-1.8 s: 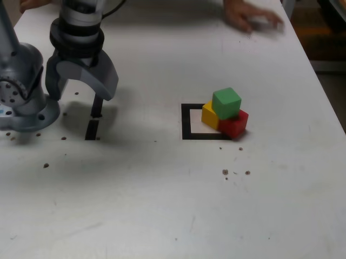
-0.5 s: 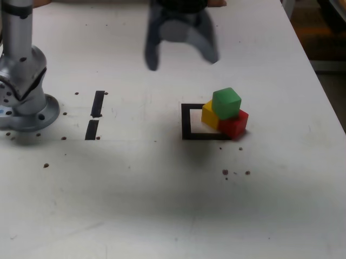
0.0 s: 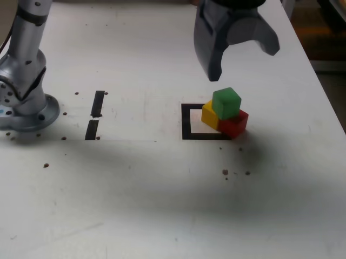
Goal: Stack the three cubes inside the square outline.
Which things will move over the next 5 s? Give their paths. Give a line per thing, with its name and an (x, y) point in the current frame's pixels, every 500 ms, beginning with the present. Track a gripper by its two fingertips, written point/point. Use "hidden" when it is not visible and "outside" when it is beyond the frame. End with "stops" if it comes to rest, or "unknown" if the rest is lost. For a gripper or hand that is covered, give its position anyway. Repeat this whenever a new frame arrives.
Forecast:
green cube: (227, 103) (227, 103) (227, 103) (222, 106) (194, 53) (177, 68) (167, 78) stops
gripper: (263, 64)/(214, 69) (243, 87)/(204, 90) (235, 105)/(205, 107) (221, 109)/(210, 110) (191, 58)/(185, 58) (163, 66)/(158, 65) (189, 84)/(151, 75) (211, 60)/(165, 57) (223, 90)/(185, 95) (221, 105)/(190, 108) (215, 115)/(195, 118)

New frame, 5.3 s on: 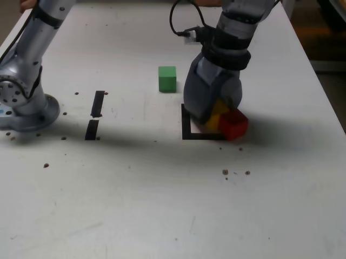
yellow cube: (216, 114) (195, 87) (145, 117) (149, 150) (144, 159) (147, 157) stops
red cube: (233, 125) (233, 125) (233, 125) (233, 125) (233, 125) (233, 125) (233, 125) (233, 125) (229, 121) (215, 106) (198, 111)
gripper: (208, 118)/(201, 119) (185, 90)/(181, 91) (143, 126)/(138, 126) (146, 149)/(139, 148) (175, 165)/(127, 155) (198, 120)/(147, 115) (246, 97)/(200, 98) (243, 122)/(207, 123) (233, 125)/(217, 126) (208, 100)/(200, 100) (194, 111)/(187, 110)

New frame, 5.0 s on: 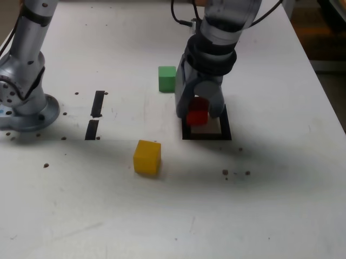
yellow cube: (147, 157) (147, 157) (147, 157) (147, 157) (147, 157) (145, 156) (140, 149) (166, 123) (192, 97) (207, 84) (205, 92)
red cube: (198, 111) (205, 110) (204, 113) stops
gripper: (194, 111)/(187, 110) (202, 110)/(194, 109) (234, 115)/(190, 109) (221, 75)/(167, 66) (173, 157)/(124, 134) (148, 171)/(122, 160) (136, 160)/(127, 157) (165, 75)/(155, 72) (214, 70)/(205, 69) (203, 100)/(195, 98) (201, 103)/(192, 101)

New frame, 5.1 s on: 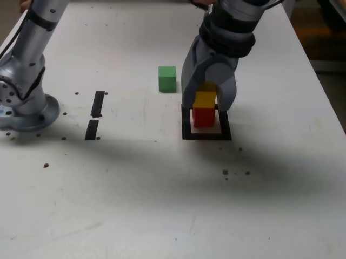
green cube: (168, 79) (168, 79) (168, 79) (168, 79) (168, 79) (168, 79) (168, 79) (162, 57) (170, 49) (201, 68) (206, 78)
gripper: (201, 104)/(192, 101) (205, 109)/(192, 106) (224, 115)/(191, 106) (229, 110)/(184, 97) (179, 63)/(134, 47) (185, 70)/(145, 64) (172, 83)/(149, 78) (157, 79)/(149, 77) (162, 41)/(153, 39) (198, 75)/(189, 73) (206, 86)/(194, 83)

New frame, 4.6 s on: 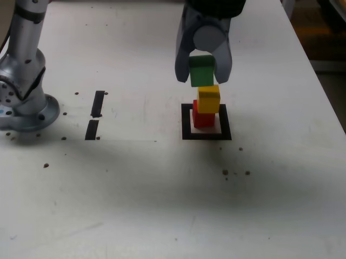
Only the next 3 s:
green cube: (202, 71) (207, 80) (210, 84) (212, 85) stops
gripper: (198, 78)/(189, 76) (206, 87)/(194, 84) (224, 94)/(196, 88) (239, 97)/(192, 84) (241, 89)/(192, 78) (216, 55)/(159, 48) (142, 59)/(85, 54)

